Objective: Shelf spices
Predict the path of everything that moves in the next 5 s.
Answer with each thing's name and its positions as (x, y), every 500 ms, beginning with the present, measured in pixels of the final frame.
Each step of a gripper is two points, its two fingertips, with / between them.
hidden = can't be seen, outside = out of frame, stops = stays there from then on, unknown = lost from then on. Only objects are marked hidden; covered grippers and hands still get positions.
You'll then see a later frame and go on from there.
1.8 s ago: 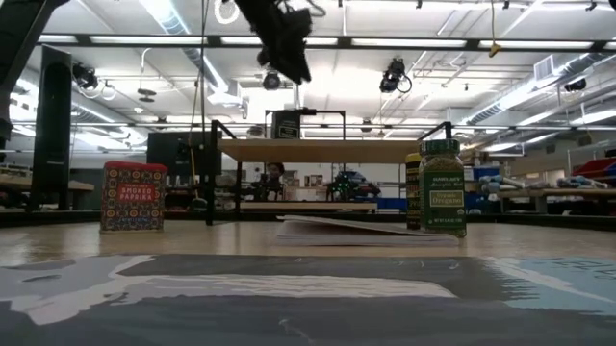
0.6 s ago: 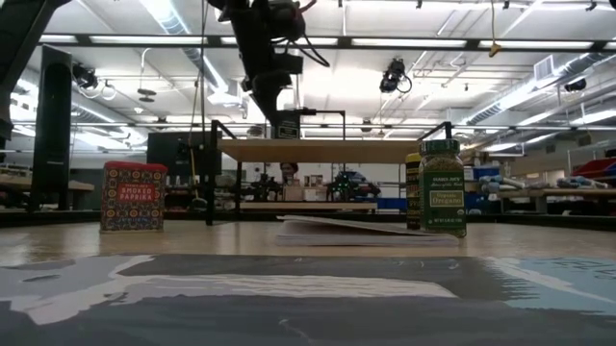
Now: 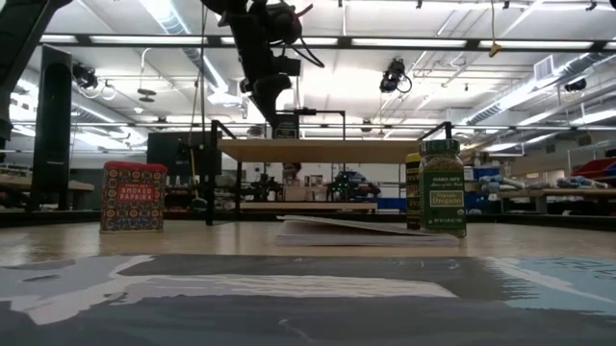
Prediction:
red smoked paprika tin: (133, 196) (133, 196) (133, 196) (133, 196) (133, 196) (133, 196) (133, 196) (133, 196) (137, 197) (185, 150) (270, 56)
robot's left gripper: (274, 127)/(274, 127) (273, 127)/(273, 127) (282, 112)/(282, 112) (238, 76)/(239, 77) (195, 109)/(196, 109) (192, 94)/(200, 90) (150, 143)/(163, 140) (122, 163)/(133, 165) (122, 188)/(127, 192) (154, 166)/(158, 164) (254, 52)/(260, 44)

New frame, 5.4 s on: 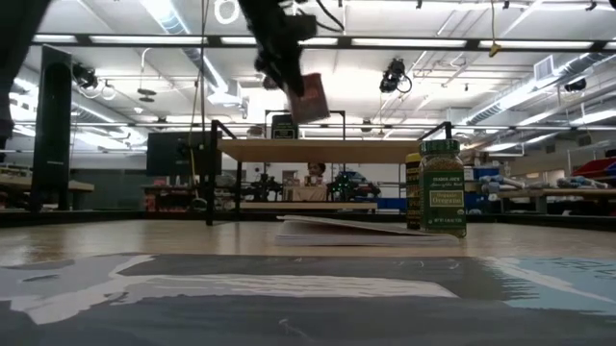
red smoked paprika tin: (307, 99) (316, 117) (314, 121) (314, 122) (314, 124) (314, 125) stops
robot's left gripper: (293, 97)/(299, 95) (307, 114)/(311, 113) (304, 117)/(310, 114) (311, 106)/(319, 103) (318, 88)/(321, 85) (312, 118)/(312, 118) (300, 130)/(300, 130) (305, 129)/(305, 129) (308, 129)/(308, 129) (314, 126)/(314, 126) (319, 124)/(319, 124)

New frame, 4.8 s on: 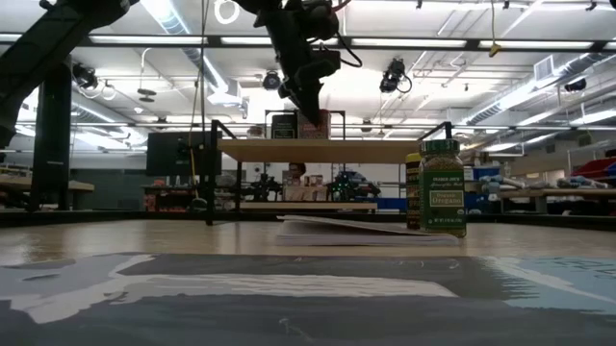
robot's left gripper: (318, 125)/(318, 125) (318, 125)/(318, 125) (316, 137)/(316, 137) (319, 136)/(319, 136) (314, 138)/(314, 138) (309, 139)/(309, 139) (325, 134)/(325, 134) (375, 102)/(376, 99) (397, 114)/(412, 103) (408, 51)/(425, 44) outside

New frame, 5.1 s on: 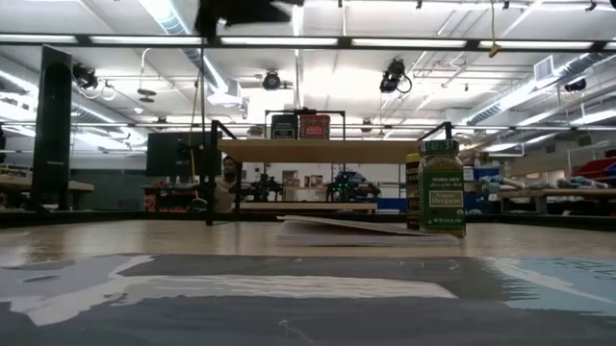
green oregano jar: (442, 188) (442, 188) (442, 188) (442, 188) (442, 188) (440, 188) (441, 188) (430, 178) (417, 164) (370, 98) (352, 73)
white paperback book: (367, 232) (367, 232) (367, 232) (367, 232) (367, 232) (367, 232) (367, 232) (356, 232) (342, 232) stops
robot's left gripper: (296, 14)/outside (262, 83)/(270, 65) (257, 83)/(258, 57) (251, 128)/(258, 112) (251, 130)/(259, 114) (252, 134)/(259, 120) stops
robot's right gripper: outside (418, 7)/(419, 29) (414, 72)/(417, 91) (437, 114)/(442, 127) (432, 136)/(438, 147) (429, 141)/(435, 153) (431, 146)/(436, 159) (424, 155)/(426, 165) (416, 134)/(416, 146) (373, 66)/(374, 77) (351, 42)/(355, 47)

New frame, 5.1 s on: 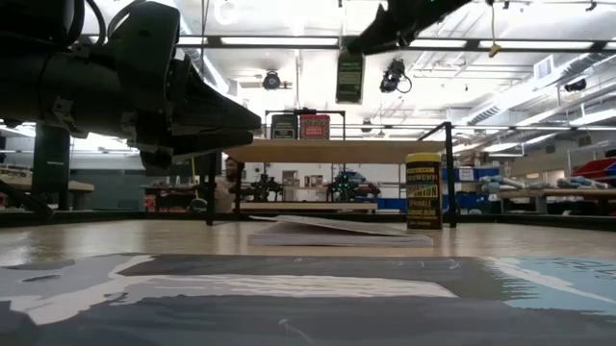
green oregano jar: (350, 70) (365, 102) (346, 117) (350, 122) (351, 123) (350, 124) stops
robot's left gripper: (252, 136)/(259, 121) (252, 139)/(260, 125) (252, 142)/(260, 128) (252, 149)/(261, 137) (252, 149)/(261, 137) (252, 149)/(261, 137) (252, 150)/(261, 137) (252, 151)/(261, 139) (251, 154)/(260, 142) (257, 159)/(267, 149) (259, 162)/(269, 153)
robot's right gripper: (352, 49)/(355, 53) (366, 80)/(367, 86) (348, 97)/(349, 103) (350, 102)/(351, 108) (352, 104)/(352, 109) (348, 103)/(348, 109) (345, 102)/(346, 108) (339, 94)/(340, 101) (323, 57)/(323, 64) (332, 97)/(332, 97) (347, 118)/(347, 118)

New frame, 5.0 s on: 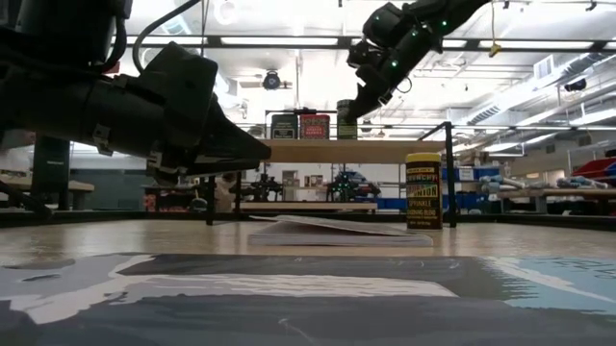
robot's right gripper: (347, 118)/(347, 118) (349, 124)/(349, 124) (347, 122)/(347, 122) (324, 75)/(323, 76) (368, 6)/(370, 4) (417, 63)/(416, 64) (429, 124)/(421, 127) (423, 144)/(415, 148) (416, 157)/(410, 158) (420, 153)/(411, 154) (426, 157)/(417, 157)

